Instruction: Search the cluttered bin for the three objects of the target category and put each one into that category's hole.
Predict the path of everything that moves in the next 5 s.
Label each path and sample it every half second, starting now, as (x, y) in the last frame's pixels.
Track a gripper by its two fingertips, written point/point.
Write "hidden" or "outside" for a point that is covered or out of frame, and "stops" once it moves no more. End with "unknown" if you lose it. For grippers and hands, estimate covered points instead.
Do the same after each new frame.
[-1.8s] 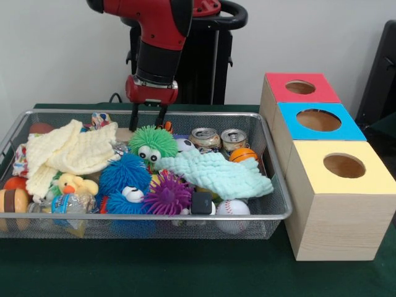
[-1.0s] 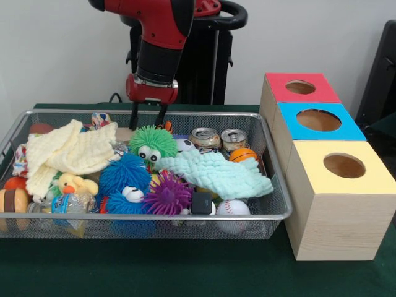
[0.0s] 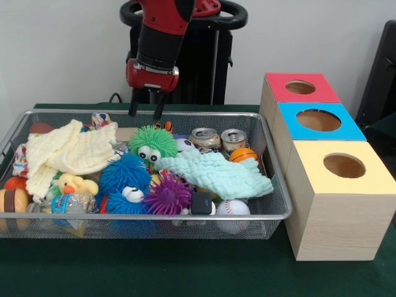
gripper: (152, 116)/(134, 115) (156, 115)/(137, 113) (166, 115)/(148, 114) (172, 117)/(154, 116) (174, 125)/(156, 124) (177, 133)/(160, 133) (177, 133)/(160, 133) (170, 133)/(170, 133) (170, 134)/(170, 134) (172, 133)/(172, 133) (181, 132)/(181, 132)

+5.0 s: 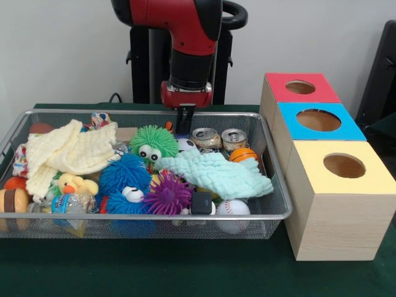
gripper: (181, 132)/(181, 132) (183, 131)/(183, 131) (188, 130)/(188, 130) (199, 130)/(181, 131) (201, 129)/(184, 131) (203, 129)/(185, 131) (202, 129)/(184, 131) (202, 129)/(184, 132) (202, 129)/(184, 131) (199, 129)/(181, 132) (193, 131)/(174, 134)

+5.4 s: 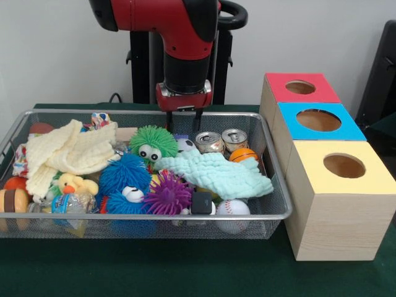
small plush tiger: (164, 132) (164, 132) (163, 133) (162, 134) (161, 136) (160, 138) hidden hidden hidden hidden (150, 137)
gripper: (191, 131)/(173, 134) (189, 130)/(171, 133) (184, 130)/(165, 133) (179, 131)/(161, 134) (175, 135)/(157, 137) (175, 137)/(157, 141) (174, 142)/(157, 146) (167, 146)/(156, 149) (160, 149)/(160, 149) (159, 149)/(159, 149) (156, 147)/(156, 147)

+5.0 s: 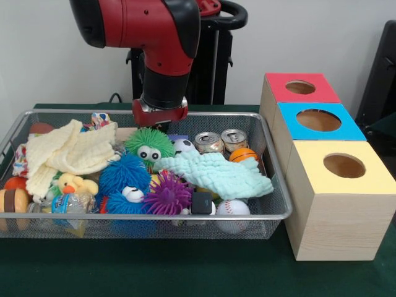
small plush tiger: (150, 137) (151, 135) (153, 133) (155, 131) (158, 128) (158, 124) (157, 119) (157, 112) (160, 108) (168, 102) (174, 97)
green spiky ball with eyes: (149, 148) (149, 149) (150, 151) (150, 152) (152, 151) (152, 151) (152, 151) (152, 150) (153, 149) (158, 149) (162, 148)
gripper: (156, 147)/(156, 147) (157, 145)/(157, 145) (159, 145)/(159, 145) (161, 143)/(161, 143) (165, 138)/(165, 138) (167, 135)/(167, 135) (166, 129)/(166, 129) (164, 123)/(164, 123) (168, 119)/(168, 119) (176, 115)/(176, 115) (184, 107)/(184, 107)

